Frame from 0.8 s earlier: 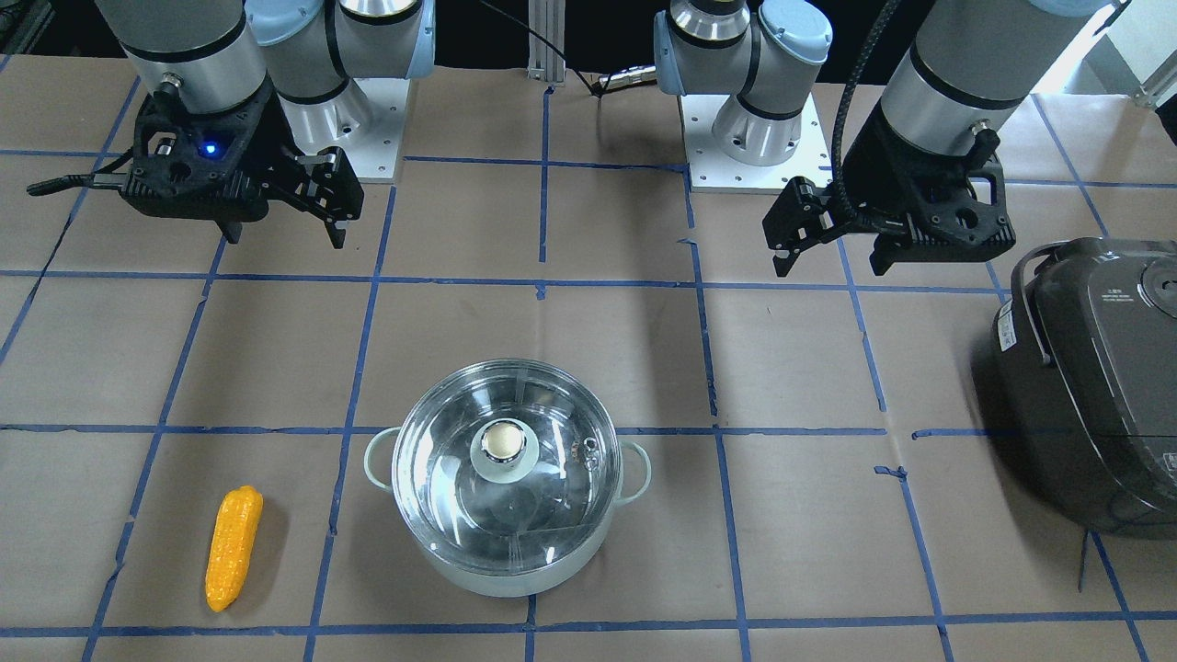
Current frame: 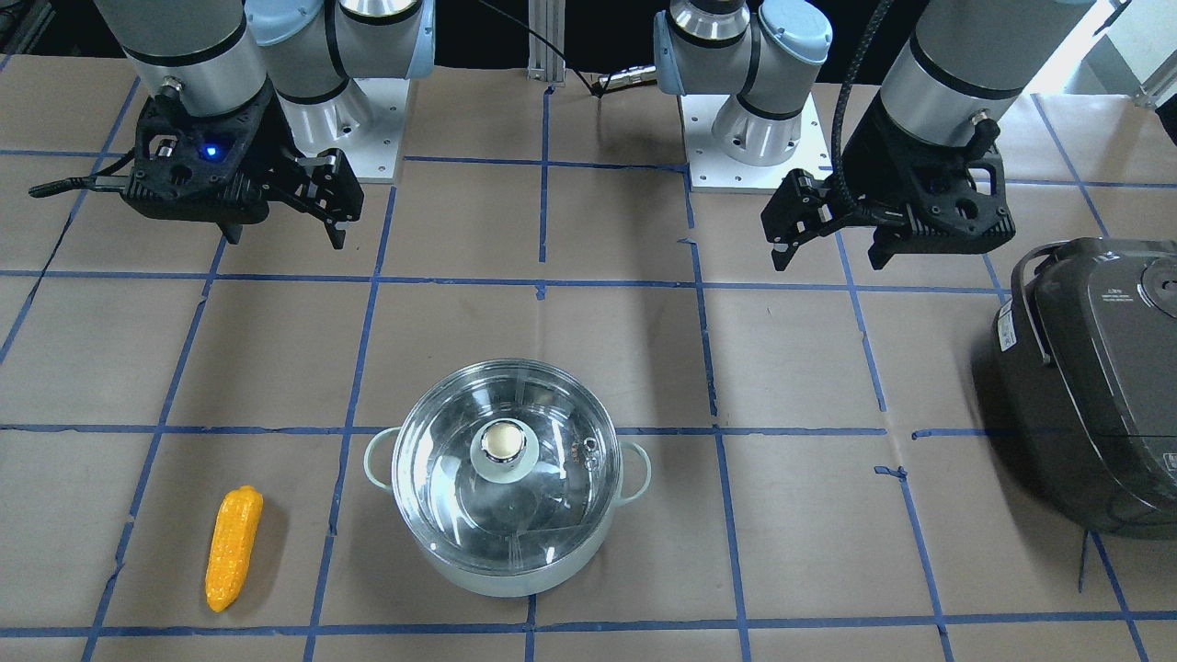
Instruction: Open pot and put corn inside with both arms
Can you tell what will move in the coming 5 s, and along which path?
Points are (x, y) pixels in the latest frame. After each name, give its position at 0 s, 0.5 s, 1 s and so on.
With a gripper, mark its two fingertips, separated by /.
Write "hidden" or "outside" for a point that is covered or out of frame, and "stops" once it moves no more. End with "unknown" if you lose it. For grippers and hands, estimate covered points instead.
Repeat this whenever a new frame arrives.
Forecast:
glass pot lid: (506, 463) (506, 463) (506, 463) (505, 464) (503, 465) (525, 465) (624, 464) (723, 463) (816, 492) (820, 524) (821, 530)
yellow corn cob: (234, 546) (234, 546) (234, 546) (234, 546) (234, 546) (234, 546) (234, 546) (234, 546) (224, 551) (285, 536) (378, 520)
robot's left gripper: (867, 265)/(778, 266) (822, 289)/(734, 290) (640, 377)/(551, 378) (559, 436)/(472, 440) (539, 448)/(459, 452) (520, 454)/(473, 456) (557, 422)/(505, 420) (801, 455)/(750, 452) (859, 488)/(818, 488) (848, 518)/(811, 519) (858, 527)/(819, 528)
robot's right gripper: (339, 244)/(244, 238) (340, 243)/(245, 238) (343, 243)/(248, 238) (344, 257)/(248, 252) (336, 309)/(240, 305) (265, 440)/(178, 431) (251, 505)/(178, 497) (270, 511)/(204, 503) (256, 511)/(224, 507) (349, 478)/(311, 476) (509, 433)/(471, 433)

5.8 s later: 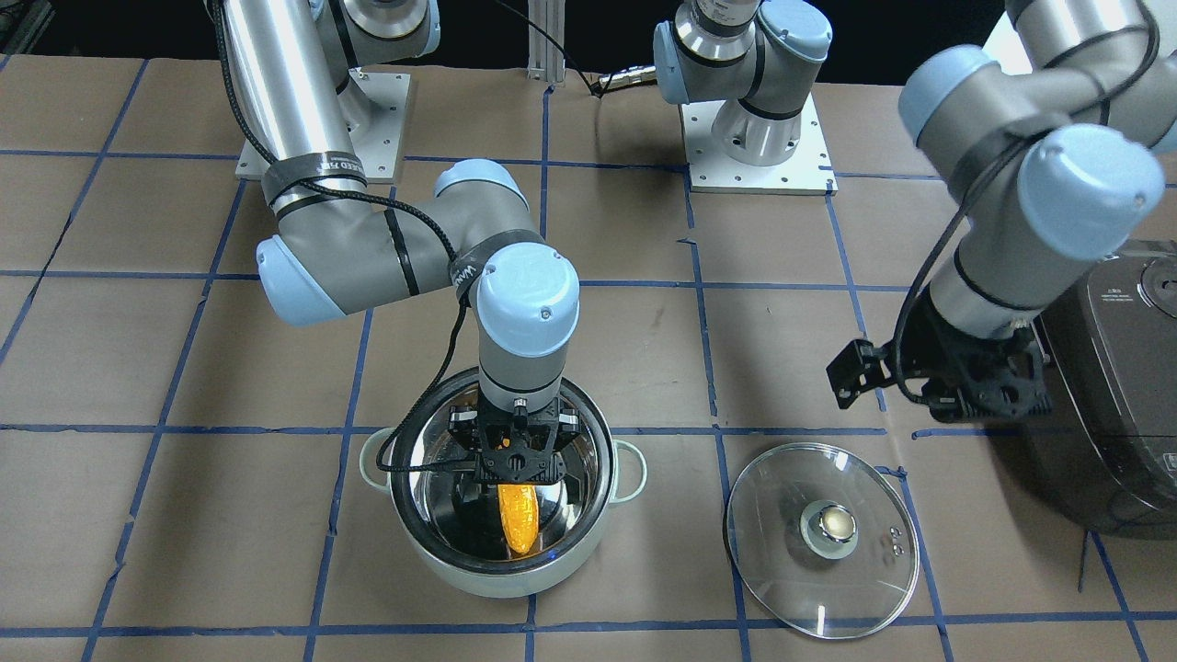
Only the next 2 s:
robot's left gripper: (920, 402)/(840, 405) (892, 285)/(805, 285) (862, 274)/(775, 272) (851, 274)/(765, 273) (852, 274)/(766, 272)
robot's right gripper: (529, 456)/(496, 455) (537, 446)/(467, 444) (452, 330)/(361, 325) (365, 210)/(271, 197) (361, 203)/(263, 199)

